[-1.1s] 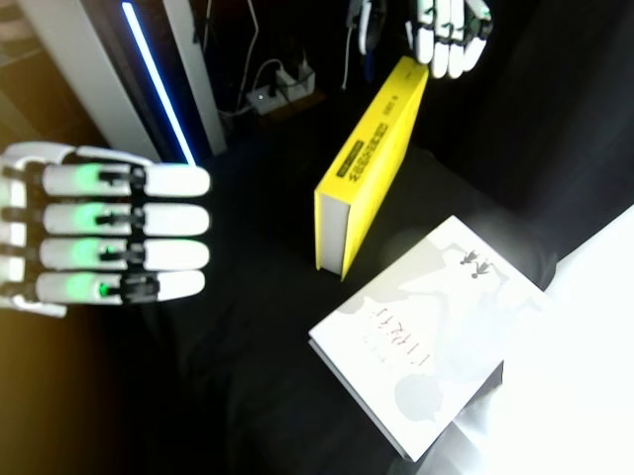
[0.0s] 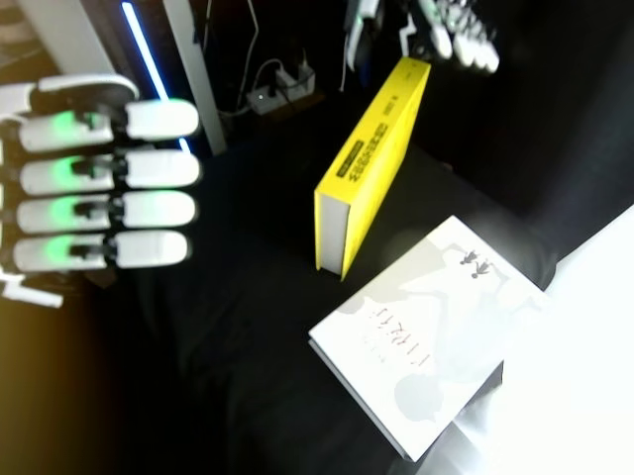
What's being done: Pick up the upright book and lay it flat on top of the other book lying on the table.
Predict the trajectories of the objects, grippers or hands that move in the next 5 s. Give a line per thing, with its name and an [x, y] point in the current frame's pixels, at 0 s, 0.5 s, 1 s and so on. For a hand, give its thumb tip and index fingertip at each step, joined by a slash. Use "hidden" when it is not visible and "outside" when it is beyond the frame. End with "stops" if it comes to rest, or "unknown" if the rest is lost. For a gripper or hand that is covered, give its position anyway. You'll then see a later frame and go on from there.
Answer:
yellow book: [369, 166] [369, 165] [354, 148] [369, 139] [333, 153] [337, 153] [340, 152] [331, 141] [332, 137] [336, 120] [341, 96]
left robot hand: [137, 95]/[197, 117] [143, 106]/[197, 129] [151, 113]/[205, 129] [183, 5]/[253, 2] [277, 64]/[369, 17] [284, 89]/[369, 56] [290, 114]/[370, 94] [287, 129]/[327, 133] [281, 120]/[316, 129] [266, 92]/[304, 103] [247, 57]/[295, 68]
right robot hand: [352, 68]/[446, 56] [381, 81]/[428, 108] [366, 59]/[407, 84] [378, 47]/[427, 65] [364, 59]/[395, 85] [357, 53]/[393, 73] [351, 47]/[391, 61] [345, 37]/[387, 50] [348, 34]/[406, 23] outside outside

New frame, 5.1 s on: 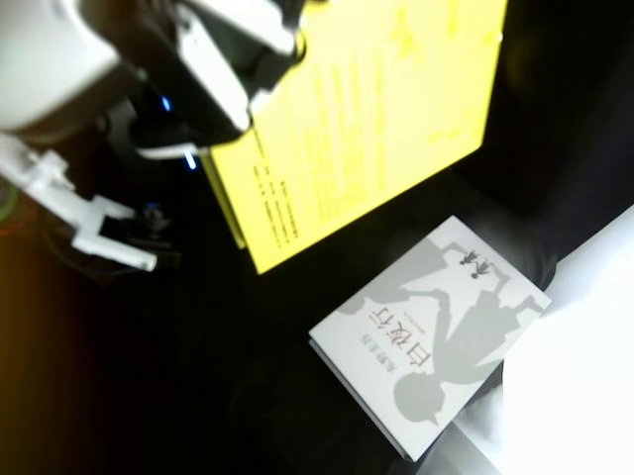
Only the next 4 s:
yellow book: [342, 91] [366, 164] [390, 237] [405, 260] [419, 271] [436, 278] [437, 277] [418, 280] [409, 276]
left robot hand: [243, 49]/[293, 61] [306, 110]/[354, 119] [369, 171]/[416, 176] [374, 209]/[420, 223] [365, 242]/[409, 267] [398, 251]/[444, 276] [396, 244]/[448, 272] [361, 186]/[471, 231] [306, 98]/[451, 133]

